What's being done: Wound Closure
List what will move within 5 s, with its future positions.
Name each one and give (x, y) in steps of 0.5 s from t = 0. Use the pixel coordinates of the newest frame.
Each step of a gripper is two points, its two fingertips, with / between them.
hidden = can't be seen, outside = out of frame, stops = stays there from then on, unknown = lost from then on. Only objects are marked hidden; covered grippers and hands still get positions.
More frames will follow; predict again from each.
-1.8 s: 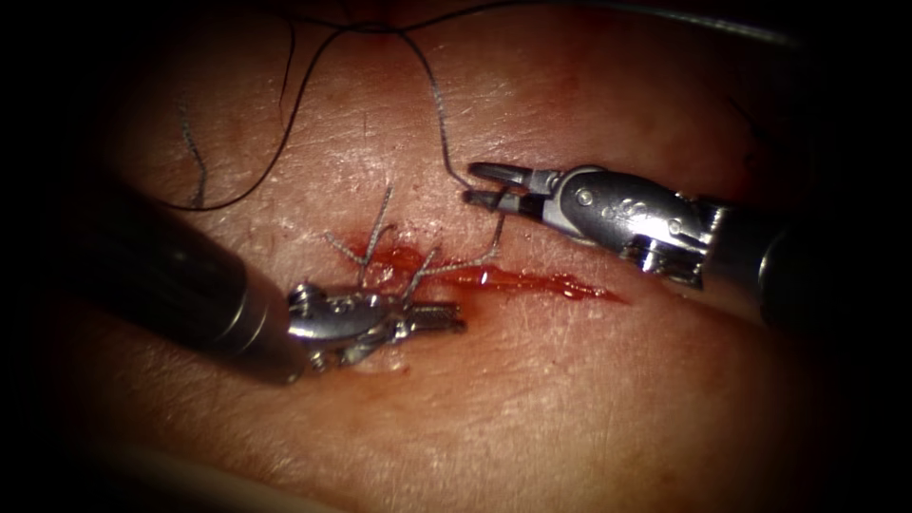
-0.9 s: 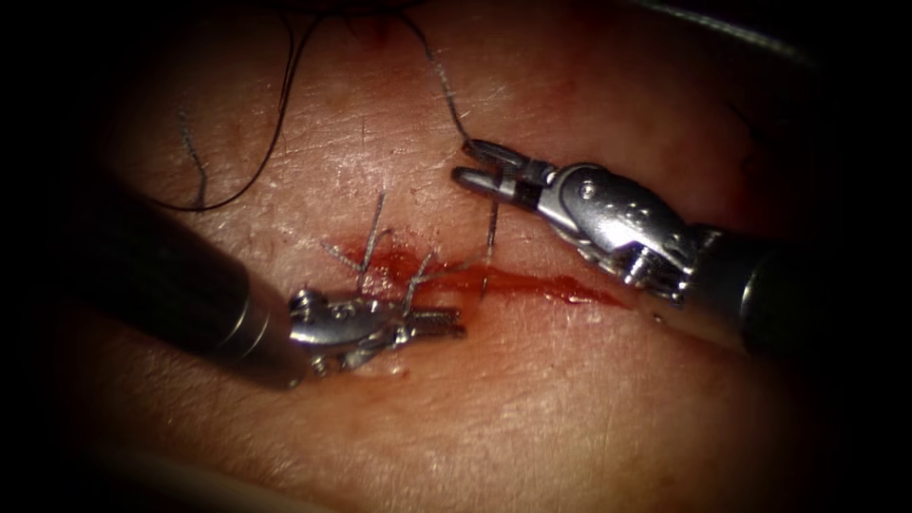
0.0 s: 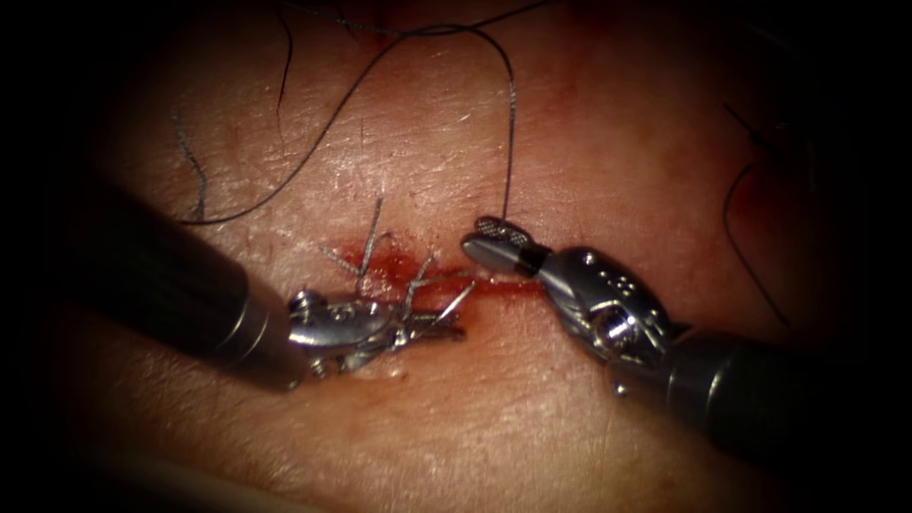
curved suture needle: (470, 285) (467, 285) (477, 272) (481, 267) (483, 270) (479, 291) (482, 290) (485, 283) (487, 275) (489, 288) (490, 331)
braided suture thread: (363, 81) (378, 81) (370, 77) (367, 74) (362, 73) (376, 81) (368, 78) (368, 75) (376, 76) (392, 87) (402, 104)
left gripper: (457, 316)/(466, 335) (457, 315)/(465, 332) (455, 313)/(465, 329) (455, 315)/(464, 331) (455, 315)/(463, 331) (454, 311)/(464, 337) (453, 301)/(467, 362) (459, 296)/(473, 368) (468, 298)/(481, 361) (472, 325)/(482, 369) (467, 379)/(471, 413)
right gripper: (476, 224)/(462, 244) (482, 219)/(449, 271) (499, 207)/(469, 266) (482, 180)/(457, 237) (473, 182)/(465, 199) (478, 197)/(467, 220) (547, 173)/(521, 230) (569, 187)/(539, 251) (565, 209)/(535, 272) (558, 220)/(529, 285) (569, 226)/(541, 295)

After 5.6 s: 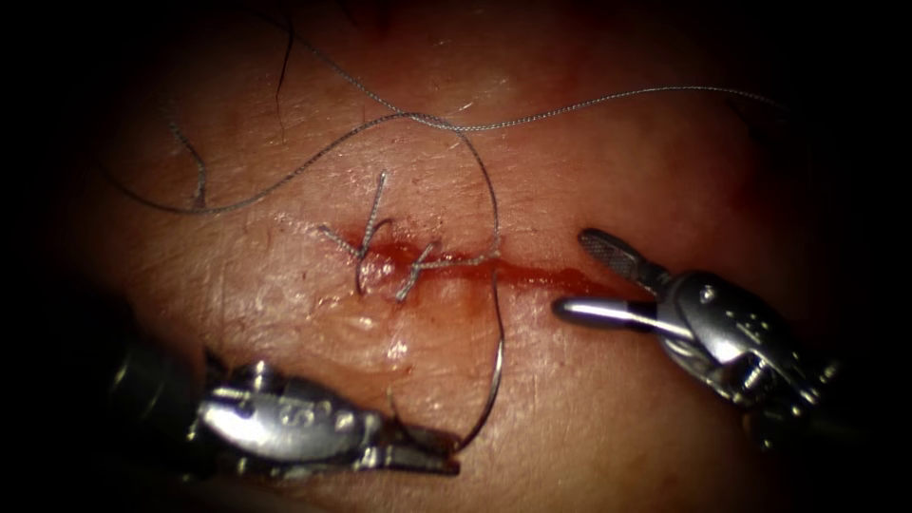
curved suture needle: (492, 382) (447, 230) (461, 258) (462, 270) (465, 273) (467, 287) (489, 302) (524, 314) (539, 326) (539, 337) (550, 349)
braided suture thread: (415, 125) (415, 190) (412, 189) (410, 188) (410, 188) (410, 188) (418, 189) (430, 190) (439, 191) (446, 191) (456, 194)
left gripper: (460, 443)/(459, 467) (426, 297)/(435, 326) (447, 325)/(457, 355) (452, 337)/(461, 367) (458, 342)/(466, 370) (438, 311)/(467, 399) (439, 277)/(469, 370) (464, 257)/(475, 290) (476, 252)/(479, 260) (479, 256)/(483, 265) (479, 262)/(484, 269)
right gripper: (581, 234)/(554, 306) (544, 264)/(520, 327) (504, 243)/(486, 293) (472, 227)/(454, 270) (445, 232)/(424, 270) (435, 240)/(422, 264) (454, 237)/(446, 255) (489, 229)/(481, 250) (503, 231)/(495, 255) (503, 240)/(496, 267) (517, 249)/(512, 276)

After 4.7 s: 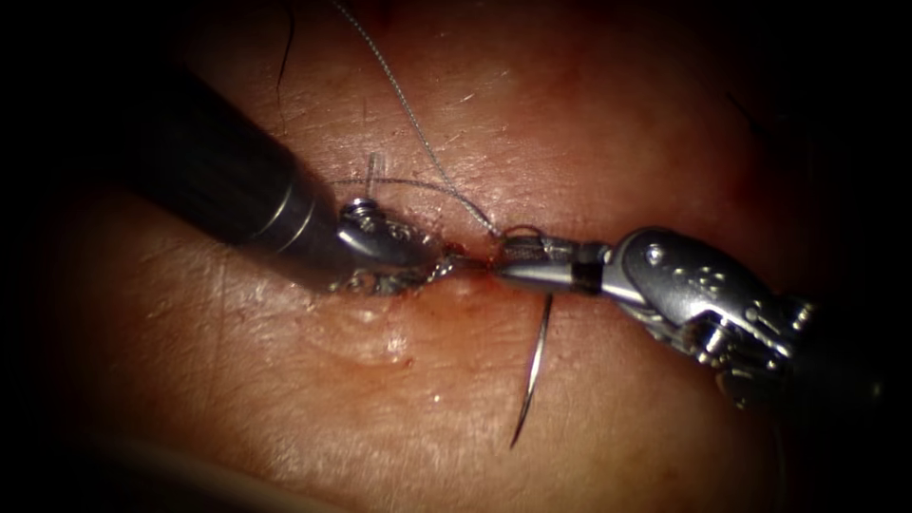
curved suture needle: (539, 342) (552, 350) (555, 344) (553, 349) (549, 357) (557, 355) (543, 260) (516, 211) (497, 213) (492, 219) (491, 225)
braided suture thread: (449, 191) (458, 197) (460, 200) (461, 200) (465, 203) (477, 208) (484, 226) (483, 233) stops
left gripper: (480, 258)/(484, 266) (479, 263)/(482, 272) (472, 267)/(473, 278) (470, 253)/(470, 266) (482, 258)/(479, 269) (486, 262)/(482, 272) (481, 261)/(477, 271) (478, 263)/(473, 272) (472, 265)/(467, 274) stops
right gripper: (503, 244)/(496, 272) (518, 250)/(514, 278) (522, 247)/(519, 275) (520, 251)/(516, 278) (518, 259)/(511, 286) (523, 259)/(518, 286) (510, 165)/(505, 191) (480, 119)/(475, 145) (457, 127)/(453, 154) (452, 141)/(448, 168) (452, 155)/(448, 182)

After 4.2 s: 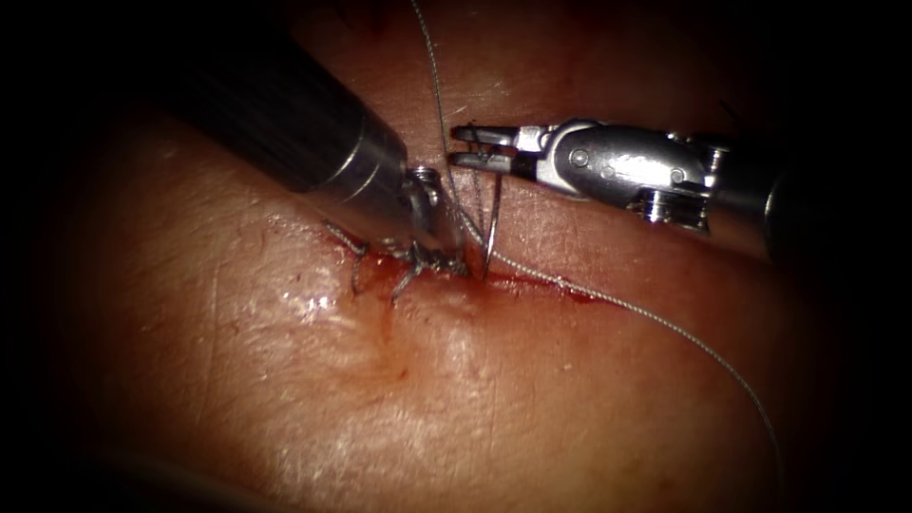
curved suture needle: (493, 215) (492, 221) (490, 228) (489, 234) (489, 231) (490, 229) (490, 228) (490, 229) (490, 230) (488, 234) (486, 237)
left gripper: (469, 265)/(465, 275) (469, 265)/(465, 275) (469, 264)/(465, 274) (469, 264)/(465, 274) (466, 248)/(463, 263) (464, 232)/(462, 252) (475, 262)/(473, 282) (494, 323)/(492, 339) (507, 371)/(506, 384) (500, 369)/(499, 382) (495, 369)/(494, 380)
right gripper: (452, 133)/(447, 160) (452, 146)/(448, 174) (452, 160)/(448, 188) (452, 174)/(449, 202) (451, 166)/(448, 194) (449, 157)/(447, 186) (449, 154)/(446, 183) (449, 154)/(445, 183) stops

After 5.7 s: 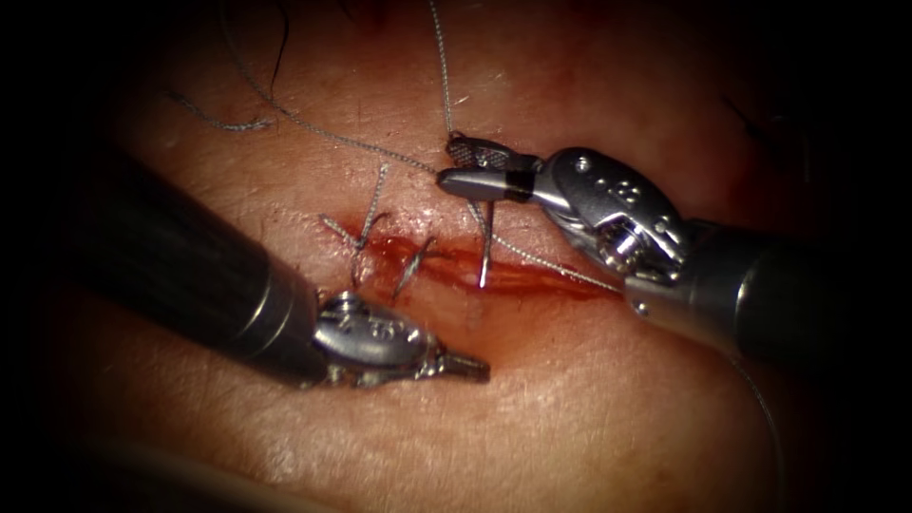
curved suture needle: (486, 241) (479, 256) (474, 291) (472, 327) (476, 317) (479, 304) (478, 299) (475, 299) (475, 299) (475, 298) hidden
braided suture thread: (479, 218) (477, 217) (481, 219) (486, 224) (487, 223) (487, 222) (487, 222) (487, 222) (487, 222) (489, 225) (494, 233)
left gripper: (490, 366)/(487, 379) (486, 367)/(483, 380) (480, 370)/(478, 382) (473, 366)/(471, 377) (471, 358)/(468, 369) (467, 355)/(464, 367) (458, 352)/(455, 364) (448, 350)/(445, 361) (443, 349)/(441, 361) stops
right gripper: (449, 145)/(437, 178) (441, 164)/(429, 194) (447, 219)/(434, 245) (462, 274)/(449, 311) (505, 290)/(495, 354) (518, 341)/(514, 414) (458, 344)/(451, 418) (430, 332)/(425, 401) (423, 325)/(420, 390) (425, 322)/(419, 386) outside

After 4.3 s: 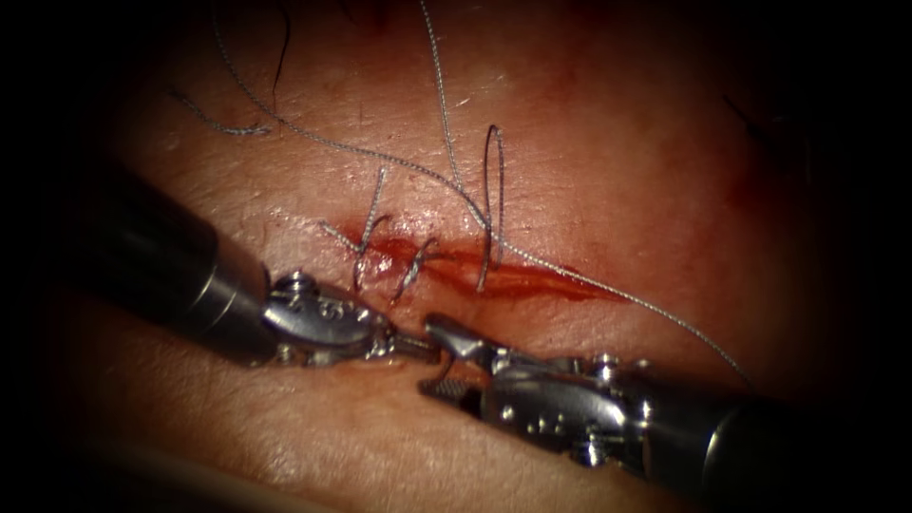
braided suture thread: (487, 222) (492, 230) (497, 238) (502, 245) (498, 245) (497, 245) (497, 245) (499, 248) (521, 268) (548, 291) (544, 291)
left gripper: (442, 349)/(439, 361) (439, 348)/(437, 360) (437, 346)/(435, 359) (435, 345)/(433, 358) (432, 344)/(431, 356) (430, 343)/(429, 356) stops
right gripper: (425, 322)/(419, 386) outside outside outside (567, 419)/(570, 511) (519, 326)/(525, 405) (466, 311)/(477, 377) (434, 338)/(441, 380) (428, 393)/(426, 406) outside outside

